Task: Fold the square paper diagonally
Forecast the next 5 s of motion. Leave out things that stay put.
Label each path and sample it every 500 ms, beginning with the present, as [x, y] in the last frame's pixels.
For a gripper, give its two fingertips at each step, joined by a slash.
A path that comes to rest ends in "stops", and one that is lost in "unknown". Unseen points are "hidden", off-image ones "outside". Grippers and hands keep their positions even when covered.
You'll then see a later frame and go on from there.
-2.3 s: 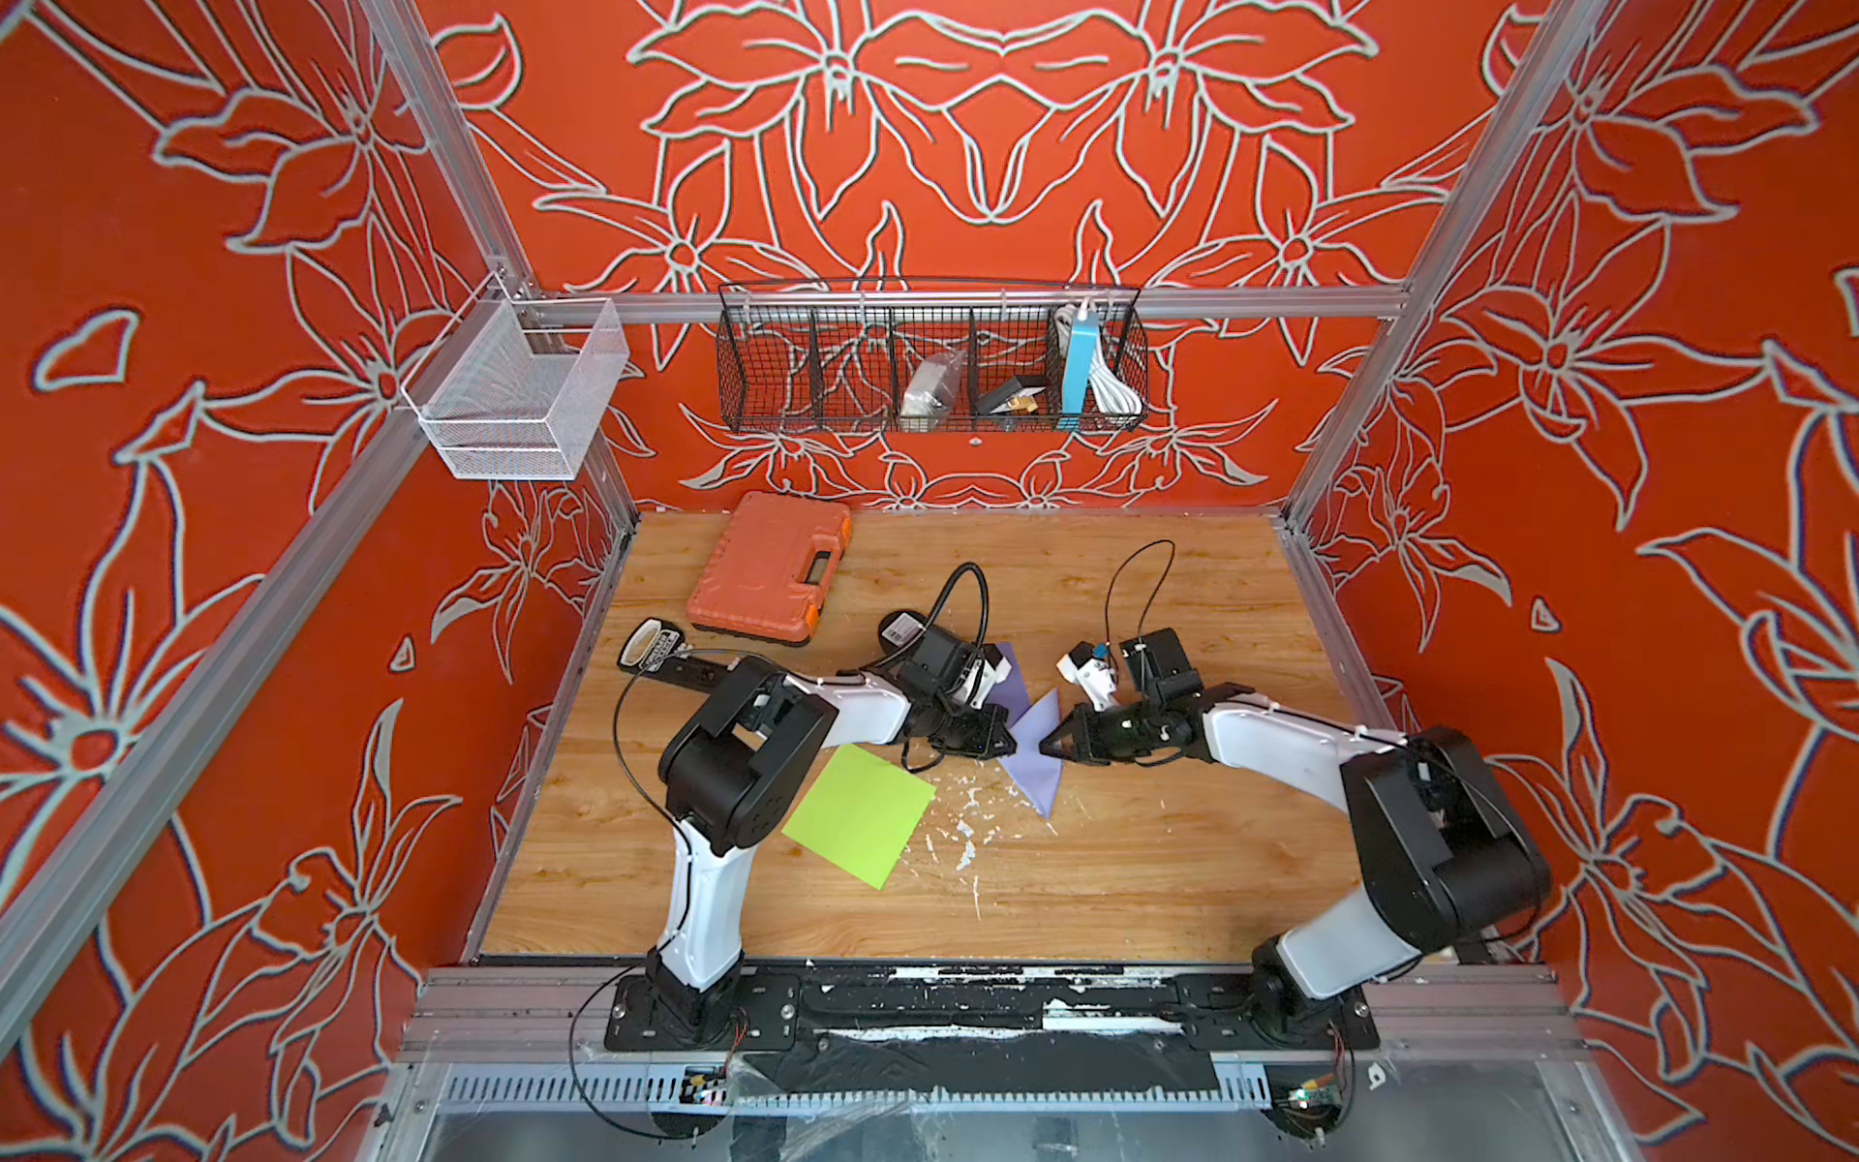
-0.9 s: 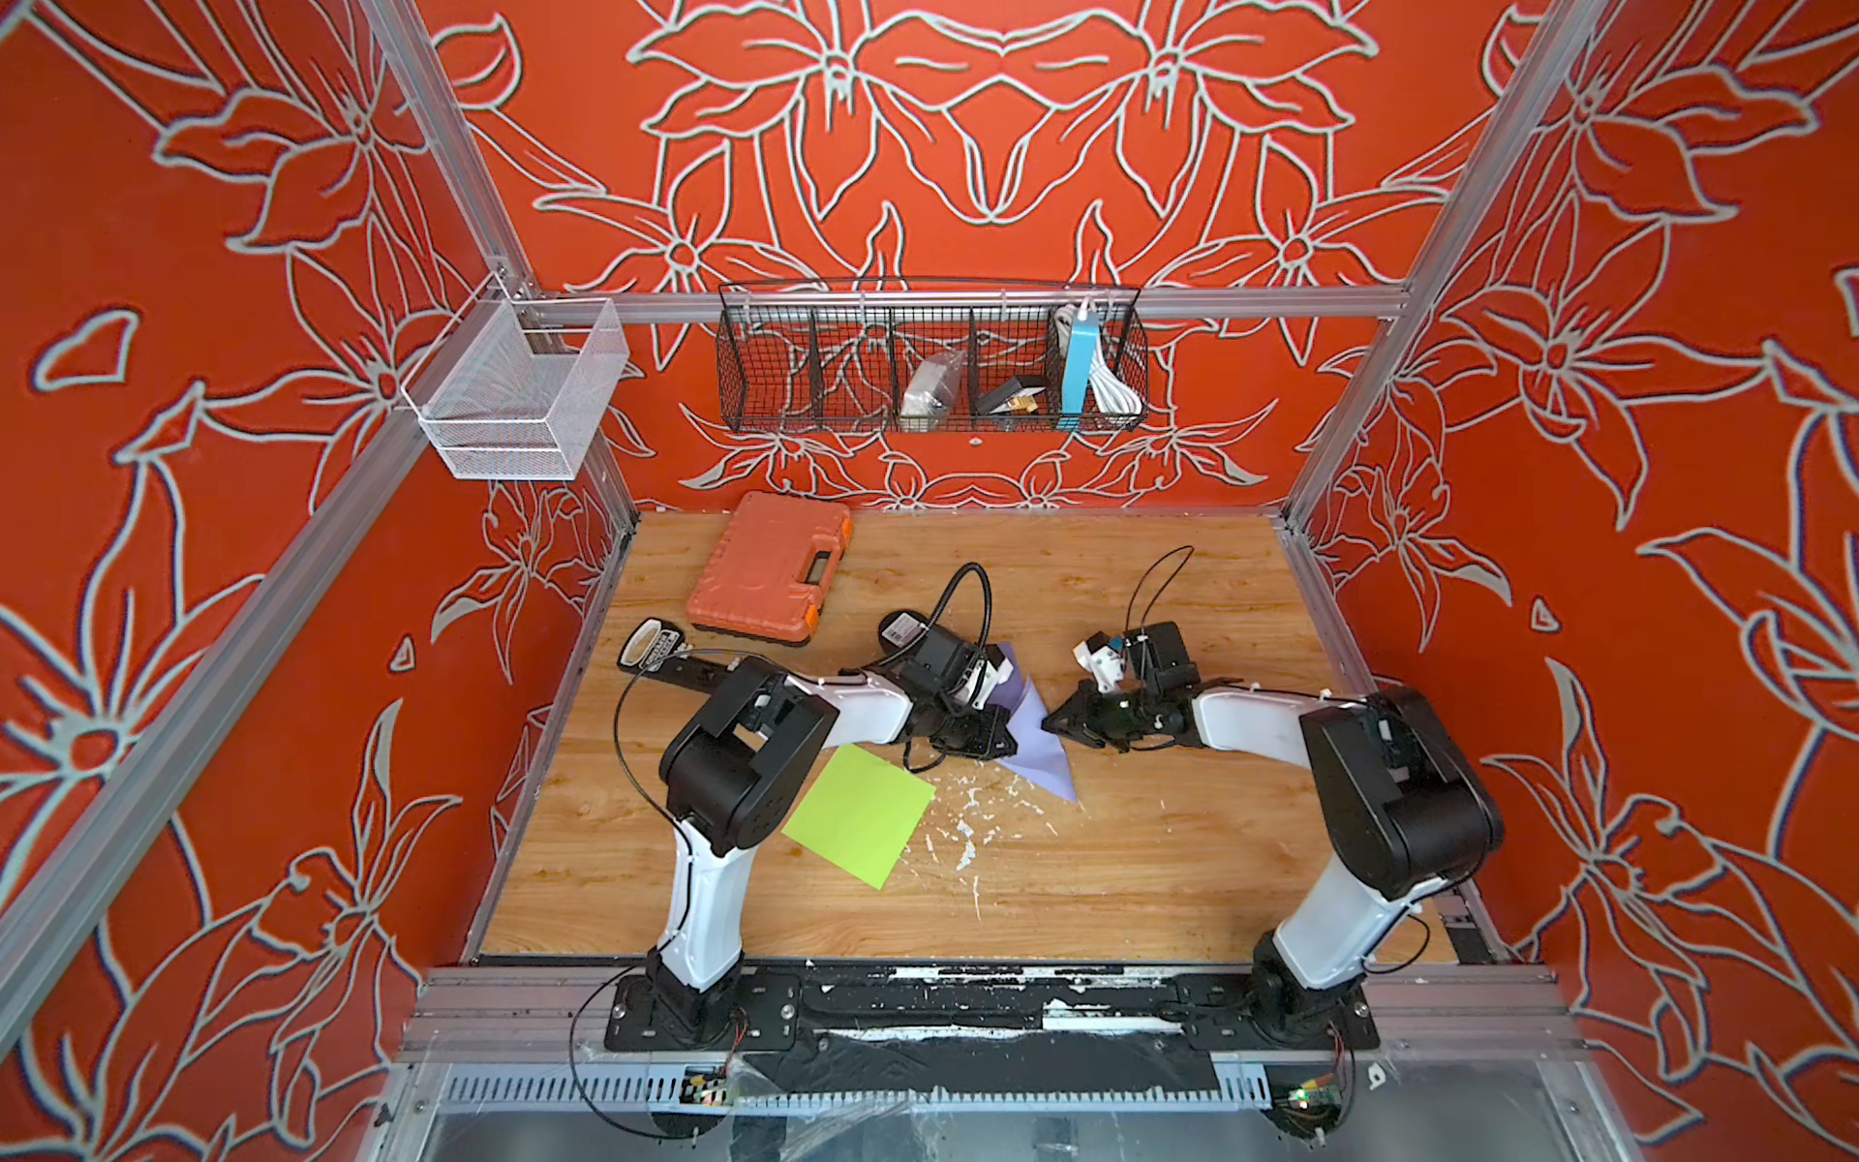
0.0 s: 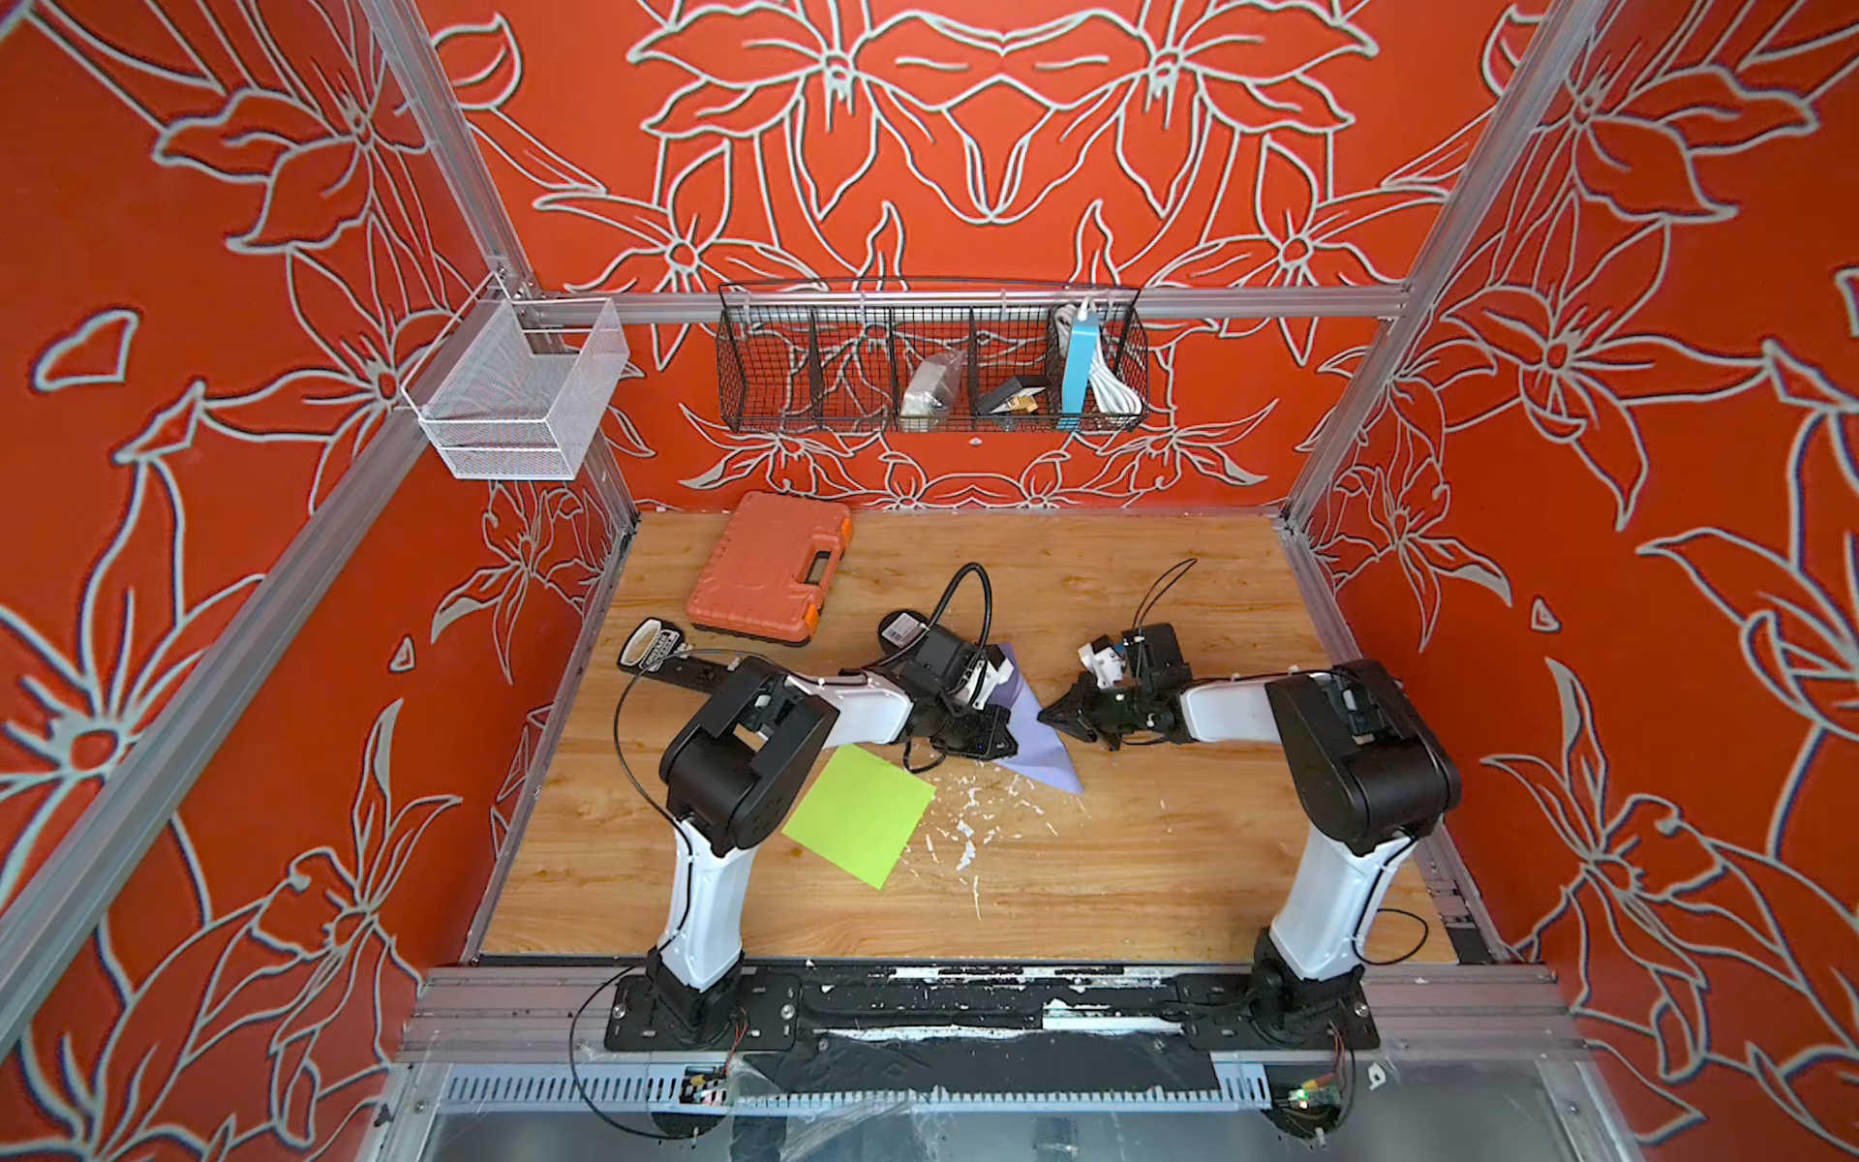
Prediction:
robot's right gripper: [1042, 717]/[1042, 717] [1042, 706]/[1042, 706] [1035, 715]/[1035, 715] [1027, 711]/[1027, 711] [1020, 693]/[1020, 693] [1016, 678]/[1016, 678] [1034, 672]/[1034, 672] [1057, 748]/[1057, 748] stops

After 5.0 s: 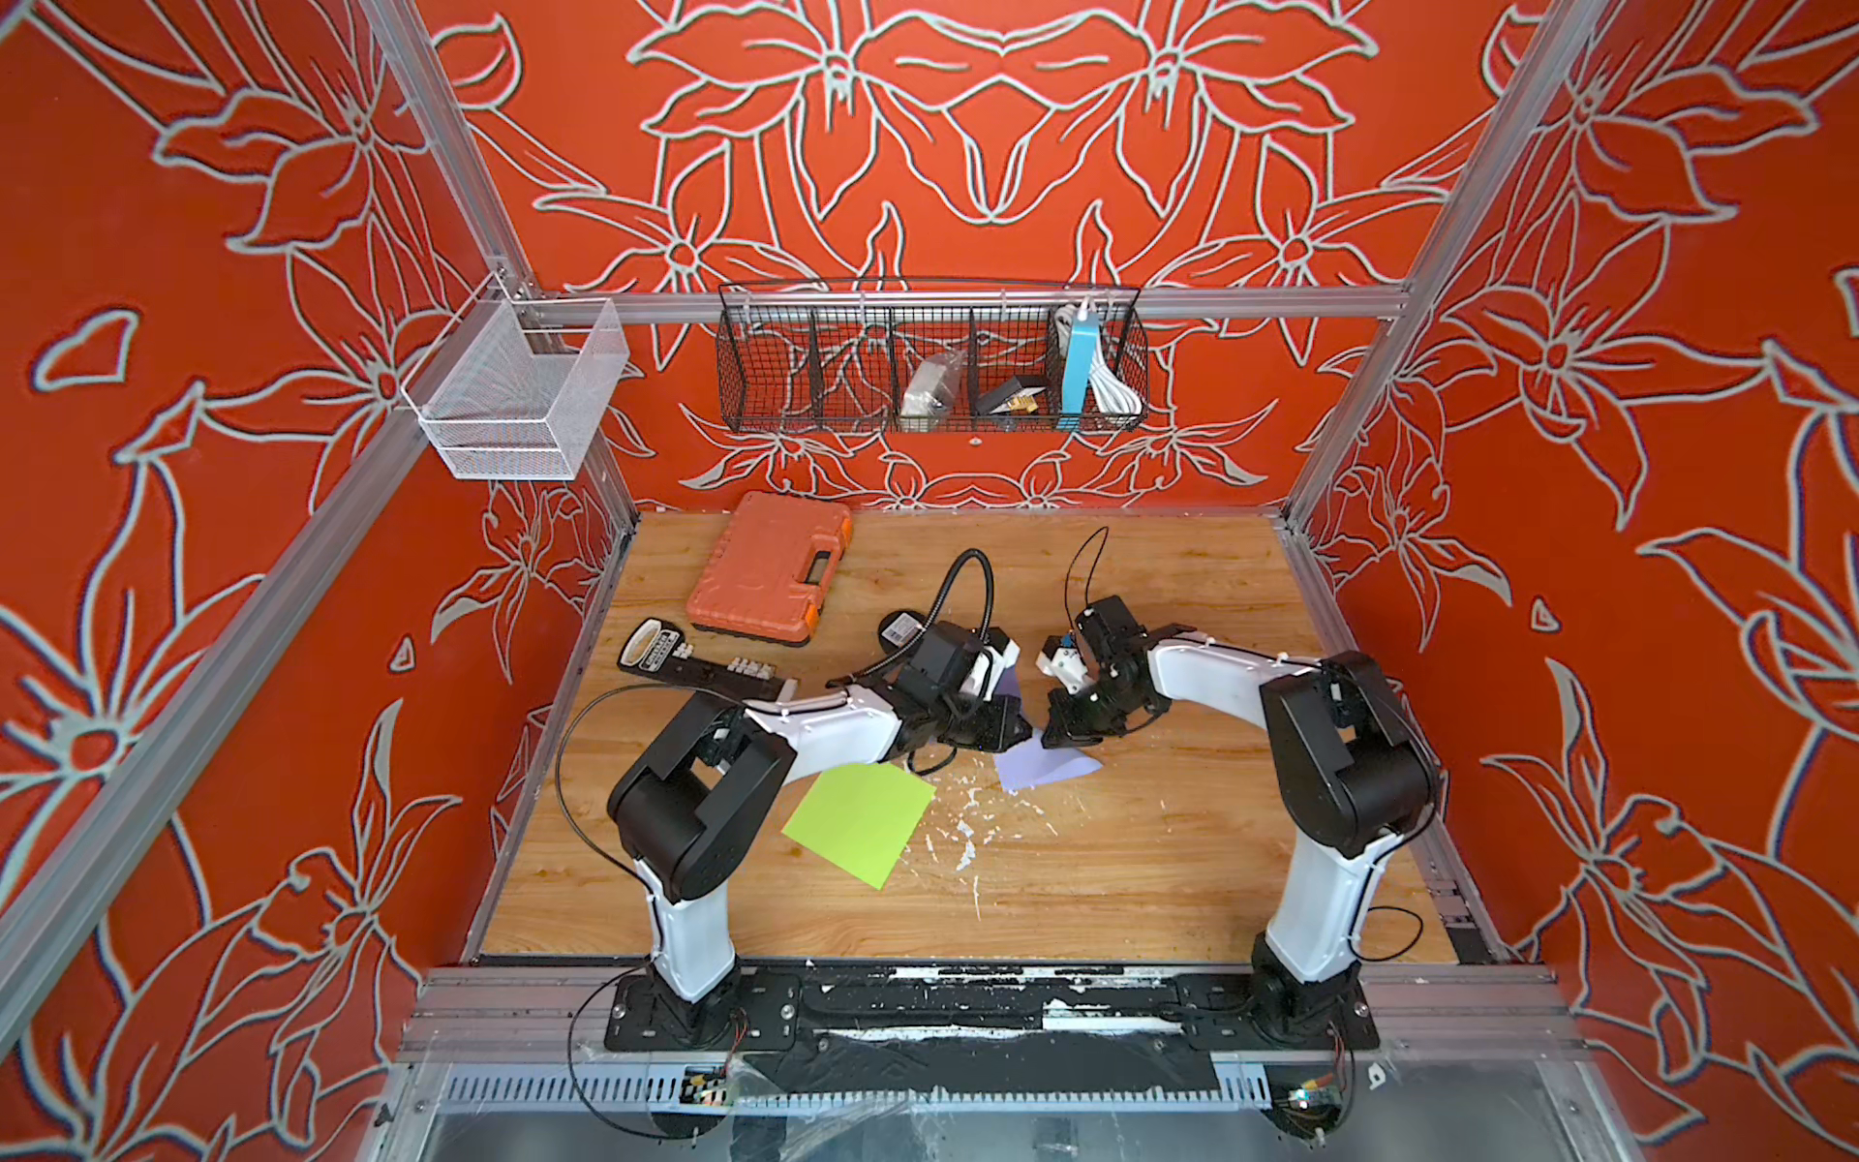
robot's right gripper: [1044, 743]/[1044, 743] [1042, 749]/[1042, 749] [1049, 748]/[1049, 748] [1039, 724]/[1039, 724] [1018, 735]/[1018, 735] [1025, 736]/[1025, 736] [1043, 742]/[1043, 742] [1051, 746]/[1051, 746] [1072, 756]/[1072, 756] [1098, 758]/[1098, 758] [1103, 759]/[1103, 759]

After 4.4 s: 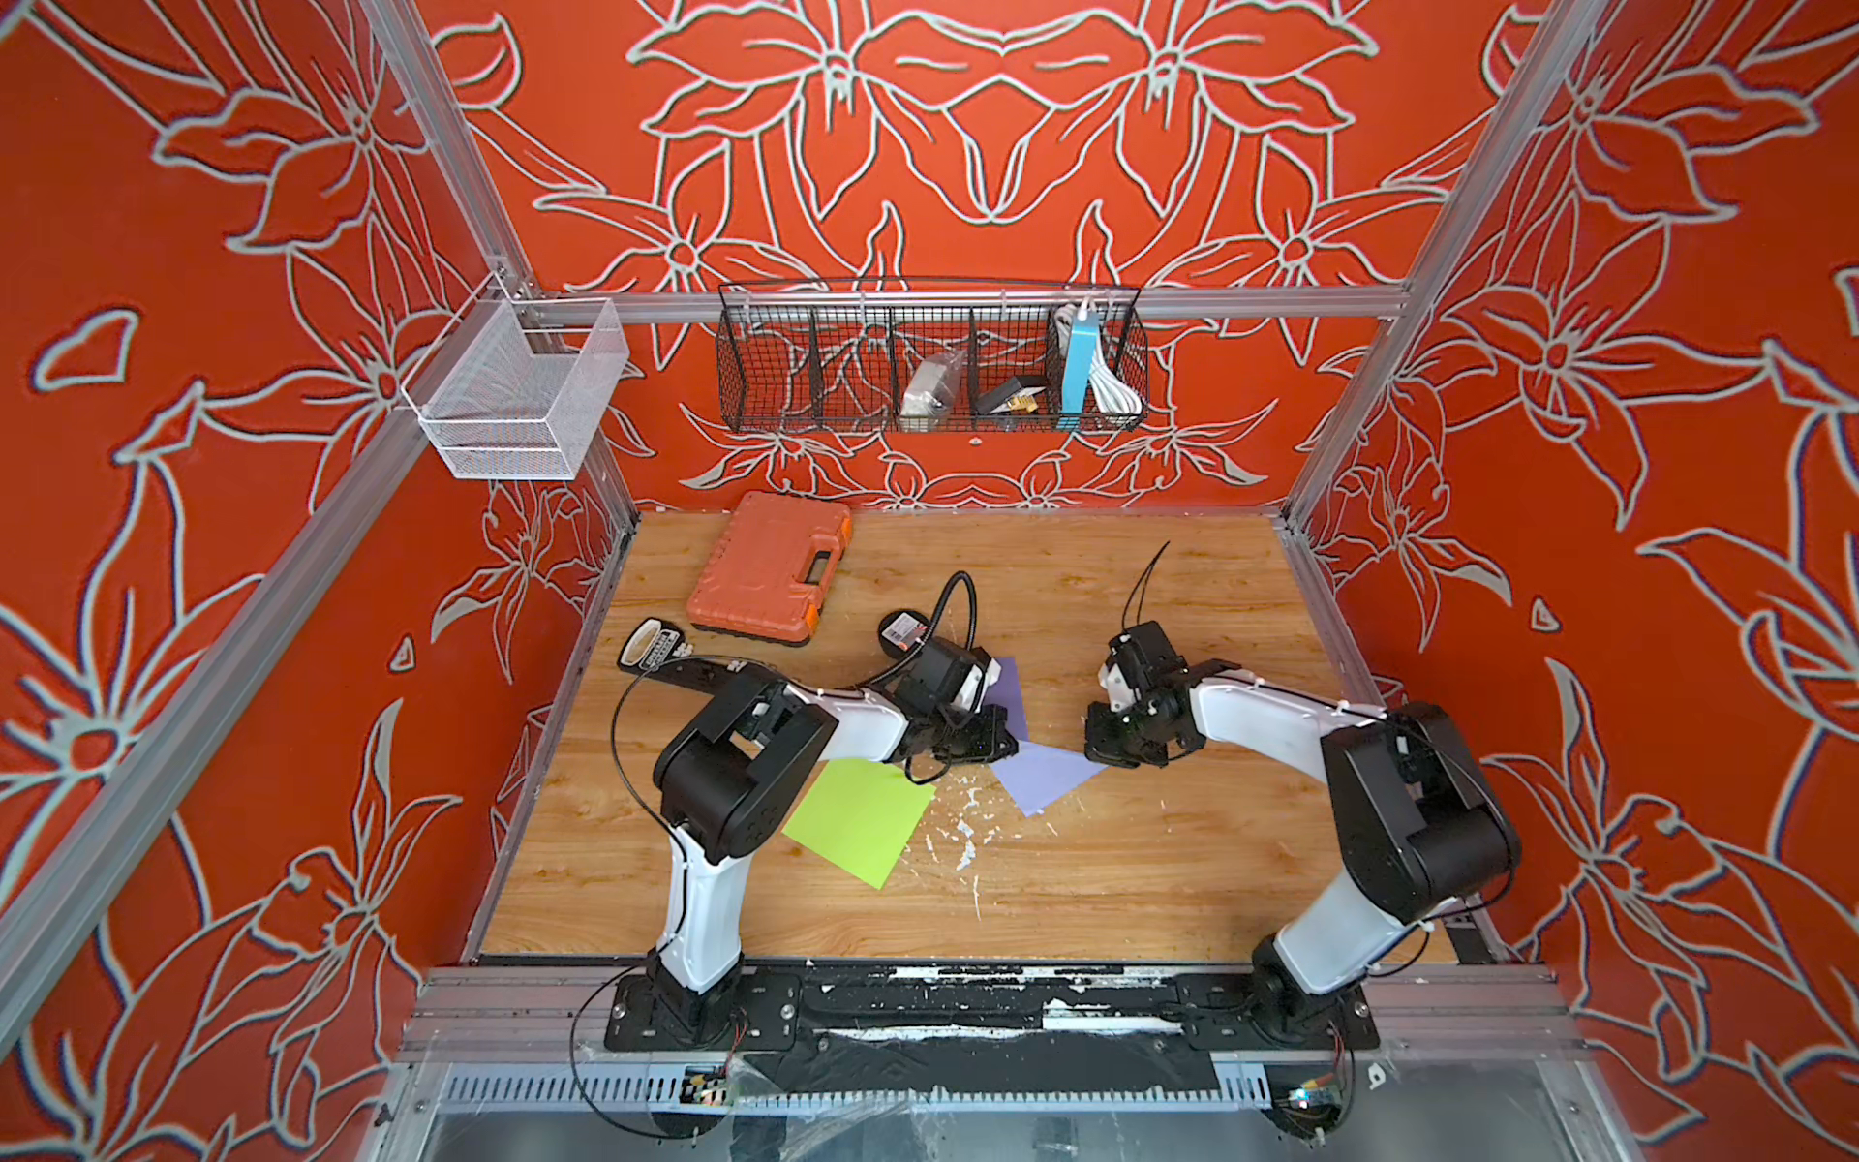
robot's right gripper: [1095, 757]/[1095, 757] [1102, 759]/[1102, 759] [1104, 759]/[1104, 759] [1109, 760]/[1109, 760] [1119, 764]/[1119, 764] [1062, 753]/[1062, 753] stops

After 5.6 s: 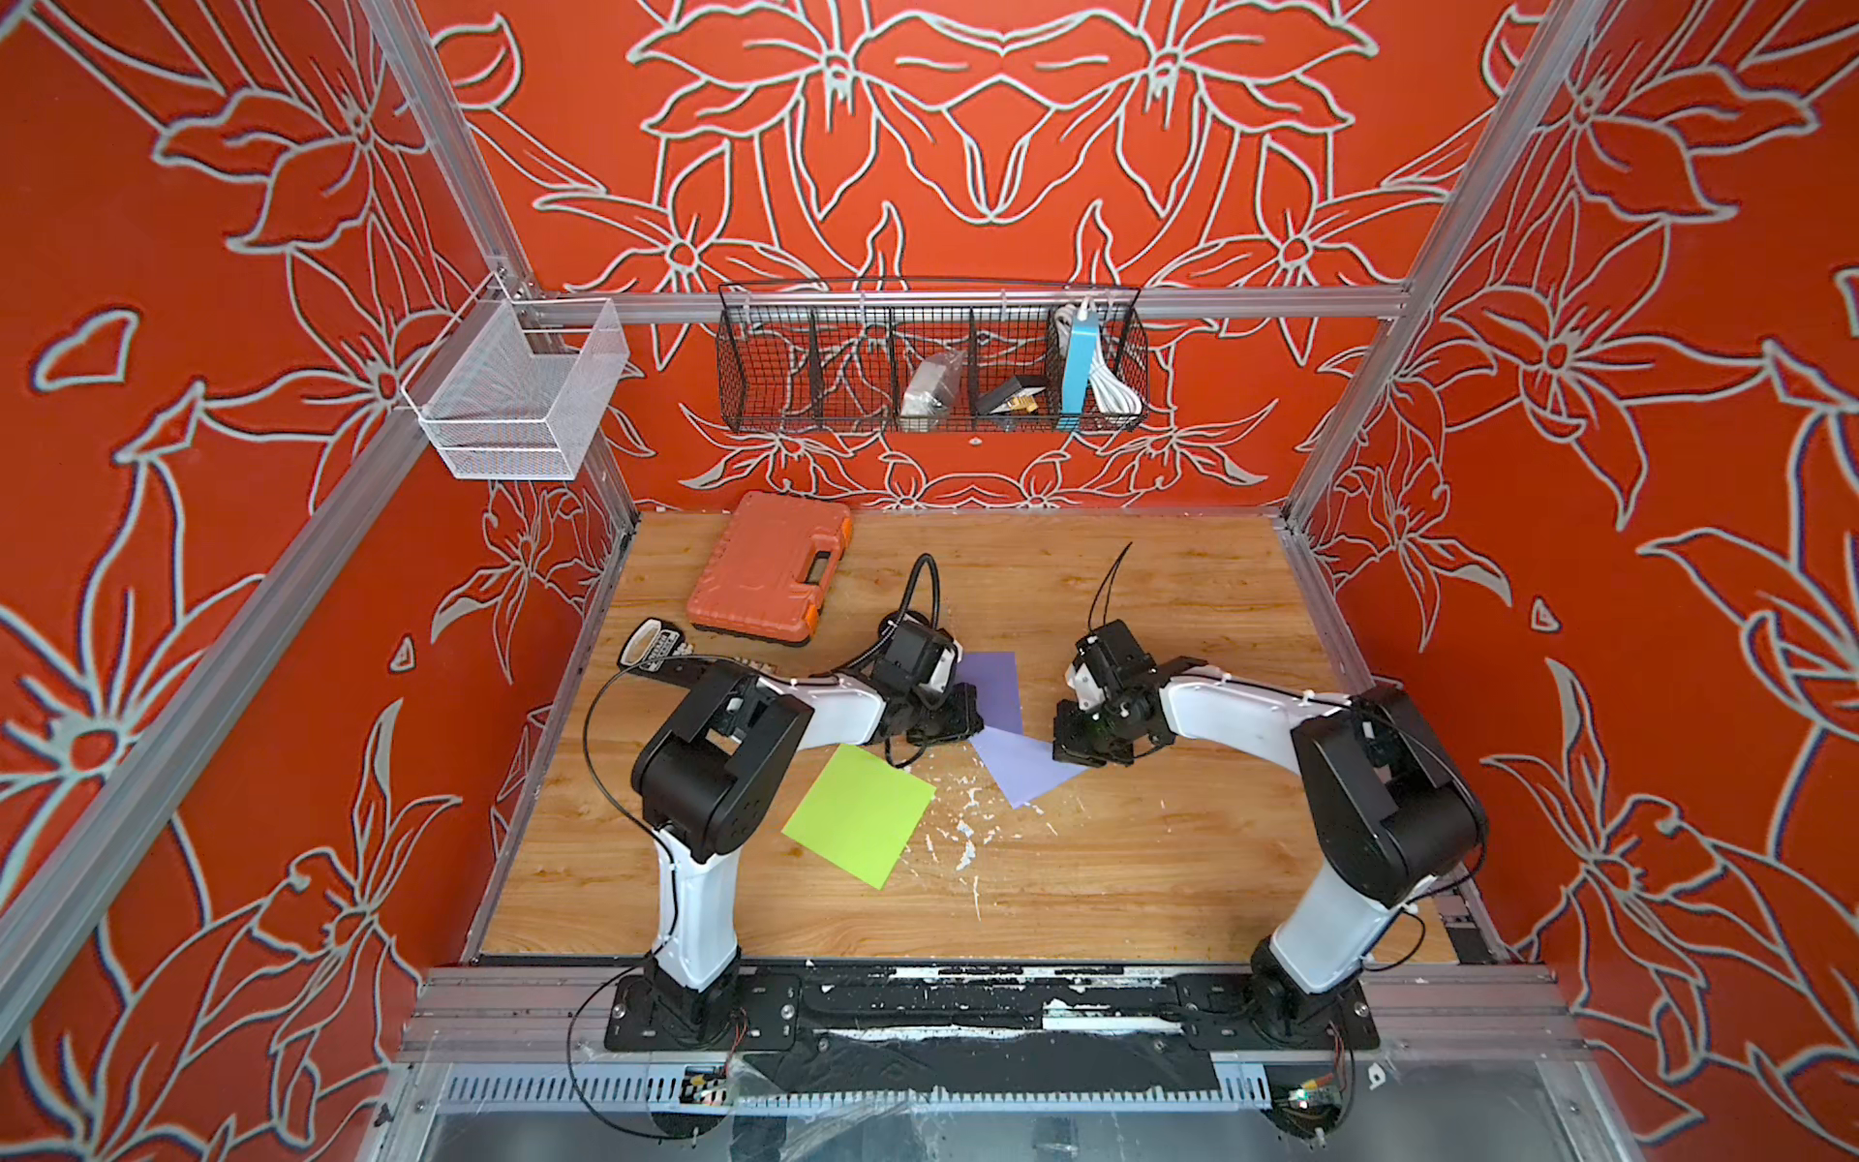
light lavender paper: [1025, 761] [1034, 753] [1043, 745] [1062, 712] [1074, 668] [1086, 625] stops
dark purple square paper: [973, 697] [970, 697] [966, 697] [963, 698] [972, 708] [982, 718] [982, 718] [982, 718] [1005, 726] [1022, 745] [1028, 752]
robot's left gripper: [981, 723]/[981, 723] [964, 715]/[964, 715] [951, 711]/[951, 711] [943, 713]/[943, 713] [946, 717]/[946, 717] [983, 741]/[983, 741] [1001, 732]/[1008, 732] [968, 709]/[984, 709] [989, 732]/[1002, 731] [1016, 753]/[1028, 753] [1000, 724]/[1011, 723]
robot's right gripper: [1057, 755]/[1057, 755] [1057, 755]/[1057, 755] [1061, 754]/[1061, 754] [1103, 702]/[1103, 702] [1119, 623]/[1119, 623] [1115, 620]/[1147, 635] [1071, 723]/[1106, 734] [1068, 720]/[1110, 731] [1068, 728]/[1105, 739] [1069, 740]/[1105, 753] [1090, 785]/[1115, 800]

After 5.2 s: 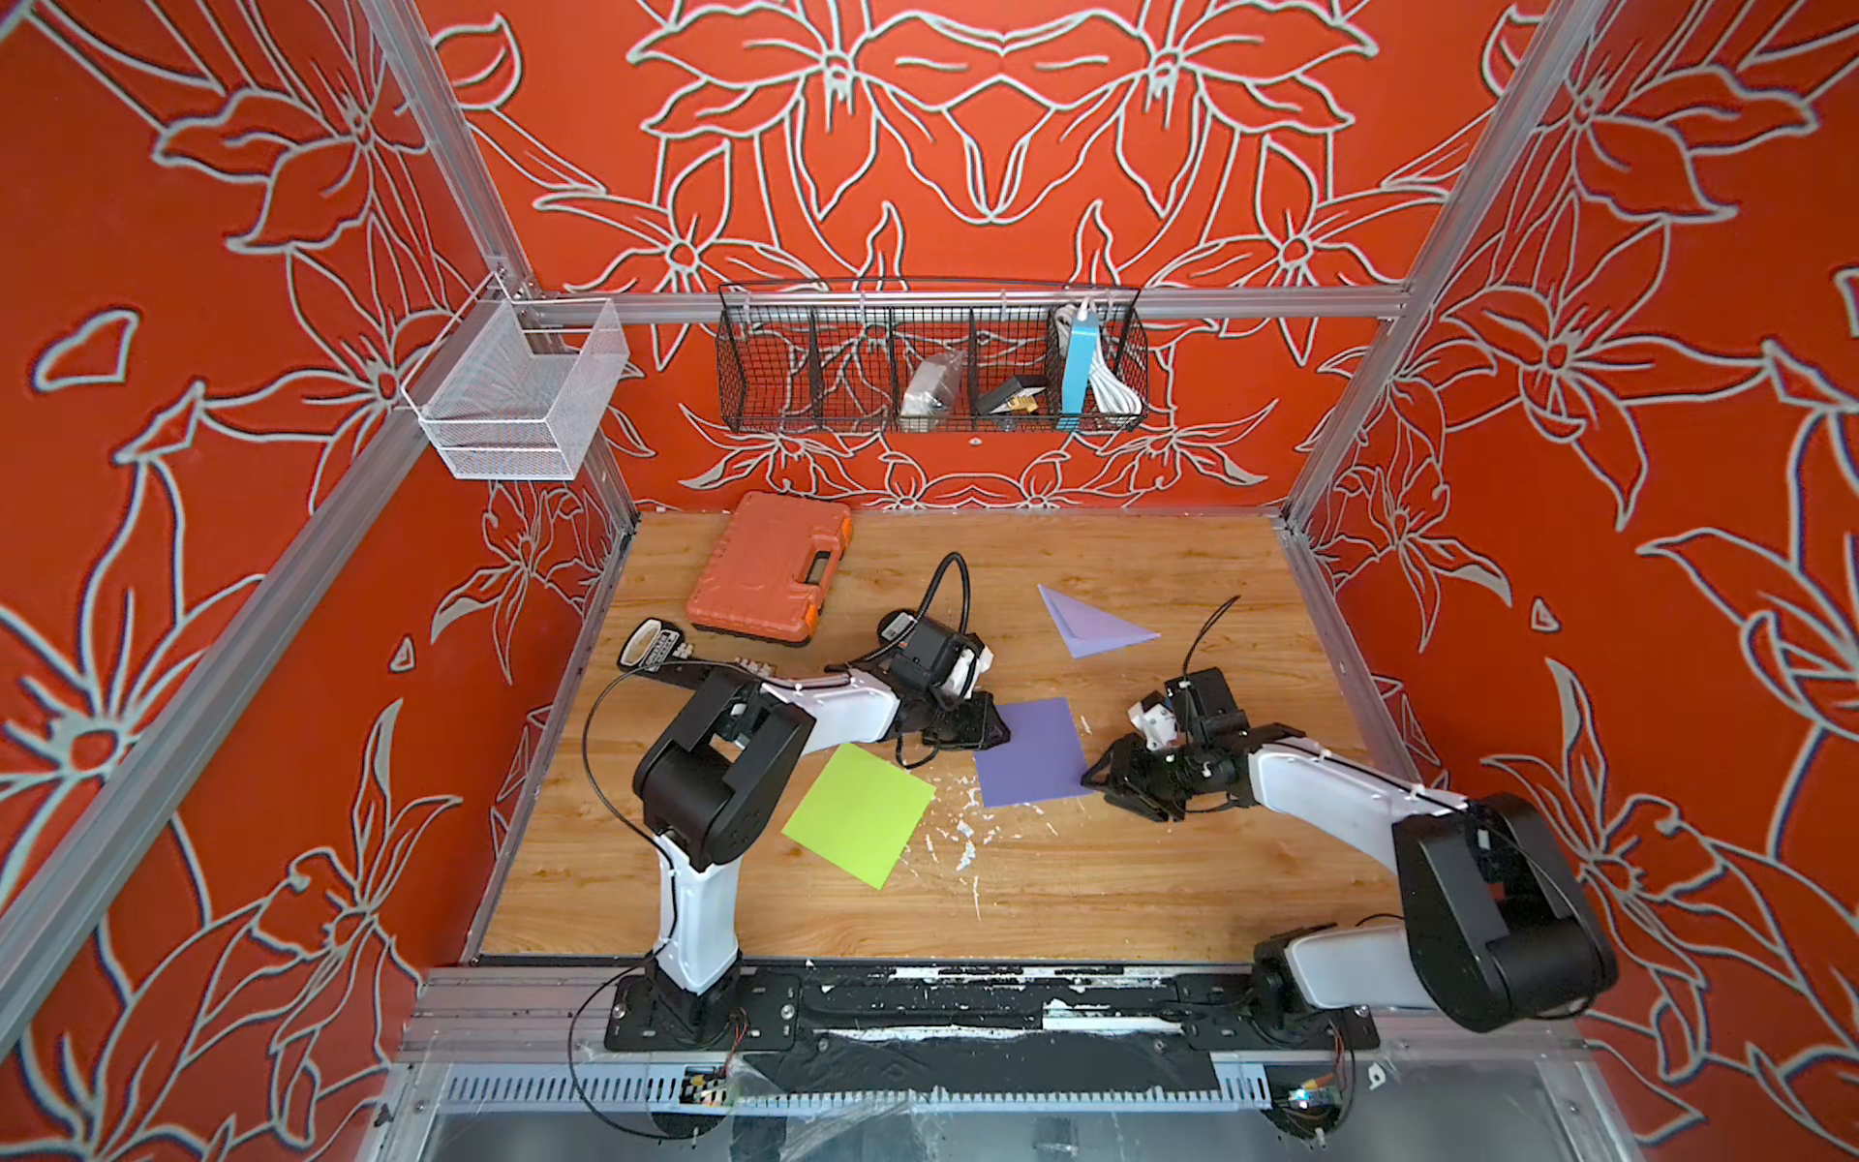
robot's right gripper: [1084, 781]/[1107, 797] [1069, 768]/[1090, 788] [1034, 736]/[1065, 763] [1047, 729]/[1077, 748] [1064, 749]/[1084, 760] [1077, 756]/[1095, 765] [1083, 747]/[1098, 758] [1080, 750]/[1090, 759] [1075, 739]/[1087, 747] [1077, 744]/[1080, 746] [1087, 748]/[1087, 748]

